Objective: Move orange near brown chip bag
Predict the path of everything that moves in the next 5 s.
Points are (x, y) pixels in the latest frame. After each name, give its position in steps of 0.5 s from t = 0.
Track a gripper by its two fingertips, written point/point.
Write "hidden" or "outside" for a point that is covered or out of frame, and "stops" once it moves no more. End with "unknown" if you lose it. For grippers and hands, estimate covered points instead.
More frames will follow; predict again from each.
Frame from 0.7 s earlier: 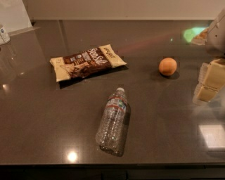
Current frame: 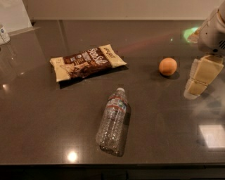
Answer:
orange: (168, 67) (168, 67) (168, 67) (168, 67) (168, 67) (168, 67) (166, 65) (159, 61) (144, 55) (134, 59) (129, 63)
robot gripper: (190, 96)/(189, 40) (180, 88)/(184, 40) (172, 84)/(180, 43) (167, 82)/(176, 46) (165, 80)/(174, 50) (164, 78)/(171, 56) (163, 73)/(167, 58) (157, 68)/(160, 54) (142, 62)/(146, 48) (132, 66)/(135, 52) (127, 70)/(130, 56)

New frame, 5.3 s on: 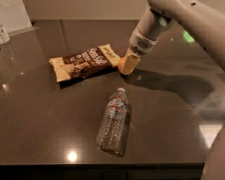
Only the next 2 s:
orange: (126, 66) (124, 66) (122, 67) stops
robot gripper: (124, 73)/(127, 58) (122, 73)/(126, 59) (120, 74)/(124, 59) (119, 76)/(124, 58) (118, 81)/(125, 52)

